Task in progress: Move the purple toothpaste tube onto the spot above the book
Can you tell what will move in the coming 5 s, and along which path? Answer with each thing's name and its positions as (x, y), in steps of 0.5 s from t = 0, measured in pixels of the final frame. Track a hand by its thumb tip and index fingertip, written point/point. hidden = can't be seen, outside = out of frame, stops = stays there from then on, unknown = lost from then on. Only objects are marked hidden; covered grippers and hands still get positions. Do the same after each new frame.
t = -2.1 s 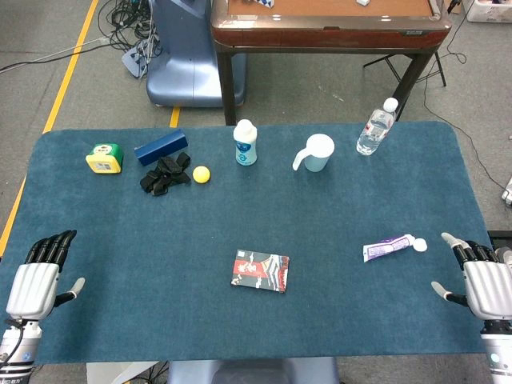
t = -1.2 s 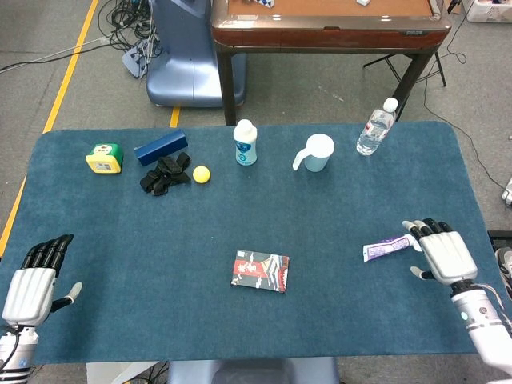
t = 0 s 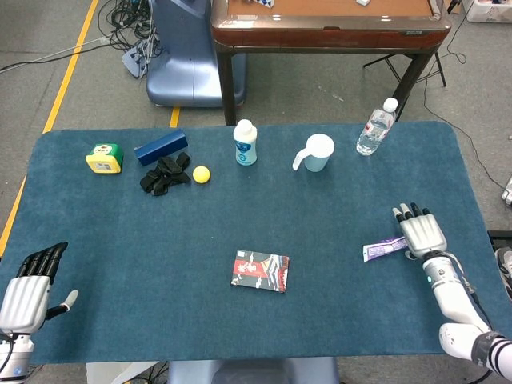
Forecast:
purple toothpaste tube: (391, 247) (381, 242) (364, 236) (379, 240) (380, 240) (378, 240) (372, 240) (365, 241) stops
left robot hand: (76, 291)/(67, 243) (74, 293)/(64, 244) (70, 294)/(58, 246) (70, 294)/(58, 246) (72, 294)/(61, 245) (71, 295)/(60, 247) (69, 296)/(58, 247) (67, 297)/(55, 248) (70, 295)/(58, 246) (76, 293)/(67, 244) (82, 293)/(74, 245)
right robot hand: (407, 253)/(394, 209) (397, 238)/(379, 197) (366, 226)/(338, 184) (380, 226)/(353, 182) (401, 232)/(380, 192) (389, 228)/(371, 191) (366, 226)/(349, 191) (341, 229)/(324, 193) (349, 233)/(329, 192) (370, 256)/(356, 209) (383, 272)/(371, 225)

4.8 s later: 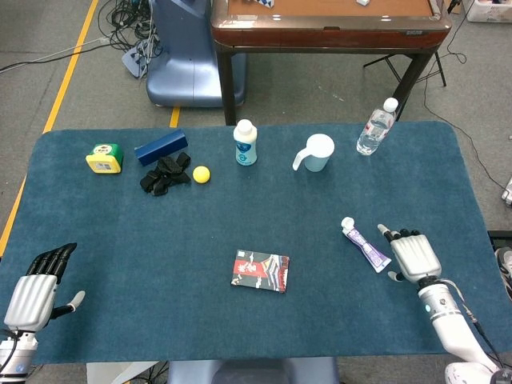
purple toothpaste tube: (366, 245) (363, 244) (363, 243) (359, 242) (362, 242) (362, 243) (364, 247) (364, 245) (363, 244) (357, 241) (326, 246)
left robot hand: (83, 292)/(76, 244) (80, 294)/(72, 246) (78, 295)/(69, 246) (77, 296)/(68, 247) (76, 297)/(67, 248) (77, 296)/(68, 247) (77, 296)/(68, 247) (75, 297)/(65, 248) (74, 297)/(64, 249) (83, 292)/(78, 242) (116, 278)/(126, 229)
right robot hand: (390, 274)/(379, 226) (373, 269)/(358, 224) (359, 272)/(342, 229) (368, 263)/(352, 222) (365, 257)/(352, 217) (367, 257)/(356, 222) (367, 261)/(356, 232) (362, 256)/(353, 232) (360, 252)/(353, 232) (356, 249)/(348, 231) (329, 251)/(318, 233)

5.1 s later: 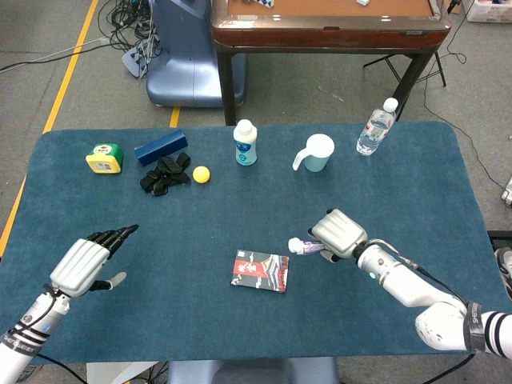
purple toothpaste tube: (319, 247) (282, 249) (263, 254) (262, 255) (261, 251) (261, 249) (262, 249) (253, 257) (227, 272) (209, 270) (198, 265)
left robot hand: (124, 274)/(137, 226) (170, 266)/(198, 234) (207, 280)/(240, 256) (208, 279)/(239, 255) (199, 278)/(229, 251) (196, 276)/(225, 250) (190, 272)/(208, 236) (178, 258)/(185, 210) (170, 237)/(183, 193) (183, 242)/(195, 193) (197, 250)/(208, 200)
right robot hand: (322, 252)/(310, 234) (286, 251)/(270, 235) (267, 258)/(250, 242) (266, 258)/(249, 242) (267, 254)/(251, 238) (265, 252)/(250, 235) (265, 253)/(253, 235) (256, 261)/(248, 243) (229, 277)/(223, 258) (211, 275)/(207, 256) (198, 270)/(197, 251)

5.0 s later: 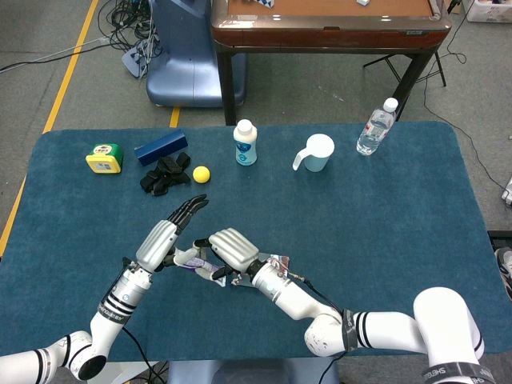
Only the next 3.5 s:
purple toothpaste tube: (198, 265) (196, 264) (199, 265) (235, 248) (260, 240) stops
left robot hand: (197, 250)/(208, 200) (200, 253)/(211, 202) (198, 252)/(209, 202) (180, 257)/(189, 206) (174, 260)/(180, 209) (171, 260)/(177, 210) (151, 259)/(140, 207) (100, 268)/(85, 213)
right robot hand: (198, 270)/(197, 251) (194, 269)/(193, 250) (199, 270)/(198, 250) (235, 253)/(229, 236) (260, 244)/(251, 228) (273, 250)/(252, 217) (321, 235)/(308, 197) (394, 247)/(395, 225)

